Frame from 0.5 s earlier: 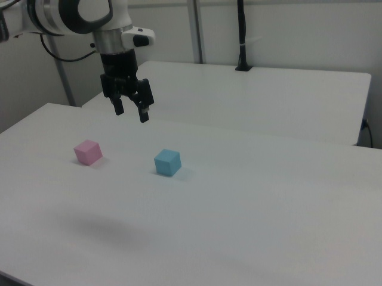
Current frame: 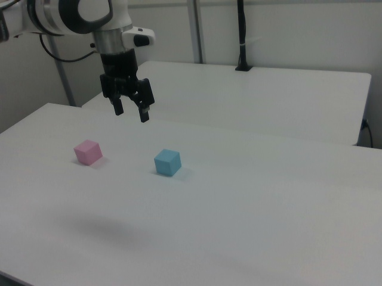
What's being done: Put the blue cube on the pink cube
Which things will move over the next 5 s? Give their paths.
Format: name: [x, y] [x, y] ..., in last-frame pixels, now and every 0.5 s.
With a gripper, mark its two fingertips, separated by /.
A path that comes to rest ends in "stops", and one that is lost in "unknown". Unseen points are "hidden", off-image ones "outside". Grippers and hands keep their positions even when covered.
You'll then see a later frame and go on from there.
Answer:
blue cube: [168, 162] [168, 162] [168, 162] [168, 162] [168, 162] [168, 162] [167, 162] [167, 162] [146, 155] [108, 142] [83, 134]
gripper: [146, 122]/[123, 115] [147, 122]/[123, 115] [147, 122]/[123, 115] [150, 120]/[126, 114] [164, 127]/[140, 123] [178, 152]/[155, 149] [175, 164]/[154, 159] [175, 163]/[154, 157] [170, 162]/[157, 158] [116, 140]/[103, 138] [84, 135]/[72, 132]

